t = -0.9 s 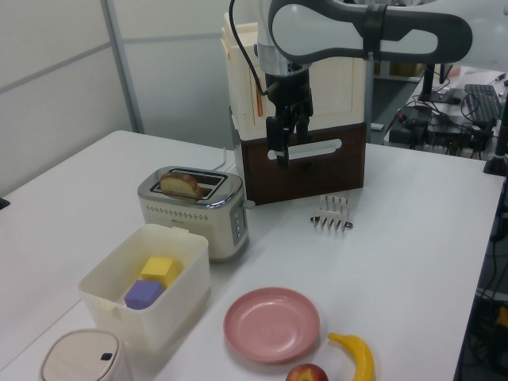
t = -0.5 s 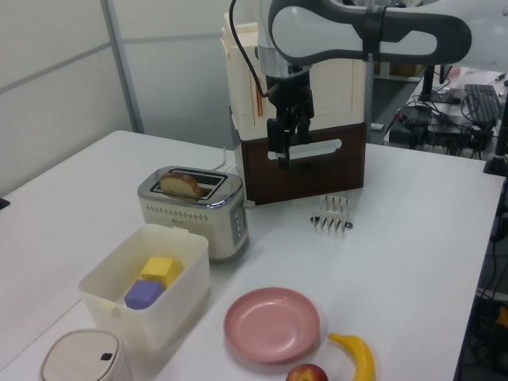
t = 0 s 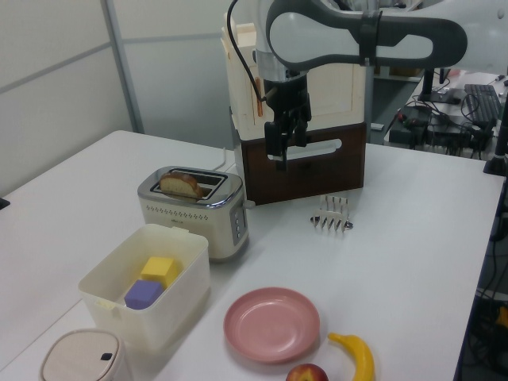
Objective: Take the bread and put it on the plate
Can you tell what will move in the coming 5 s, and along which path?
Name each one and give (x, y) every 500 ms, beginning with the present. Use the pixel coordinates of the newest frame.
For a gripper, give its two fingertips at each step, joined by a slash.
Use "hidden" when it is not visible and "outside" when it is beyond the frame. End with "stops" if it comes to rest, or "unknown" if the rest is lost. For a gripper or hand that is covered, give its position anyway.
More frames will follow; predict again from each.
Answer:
slice of bread: (182, 198) (182, 198) (182, 198) (182, 198) (182, 198) (183, 197) (183, 194) (174, 159) (172, 124) (205, 151) (254, 200)
gripper: (300, 147)/(282, 169) (275, 156)/(256, 177) (246, 169)/(227, 191) (226, 167)/(206, 188) (207, 175)/(188, 194) (195, 186)/(193, 190) (194, 185)/(192, 188) (185, 153)/(183, 156) (183, 112)/(181, 114) (214, 124)/(212, 127) (255, 178)/(254, 180)

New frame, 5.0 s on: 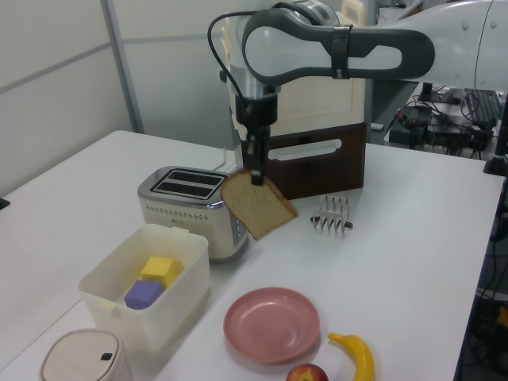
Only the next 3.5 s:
slice of bread: (257, 202) (275, 251) (281, 293) (269, 293) (266, 296) stops
gripper: (257, 180)/(256, 182) (275, 221)/(275, 223) (275, 270)/(276, 272) (276, 265)/(282, 279) (278, 236)/(285, 260) (269, 213)/(261, 242) (286, 167)/(264, 189) (290, 157)/(264, 173)

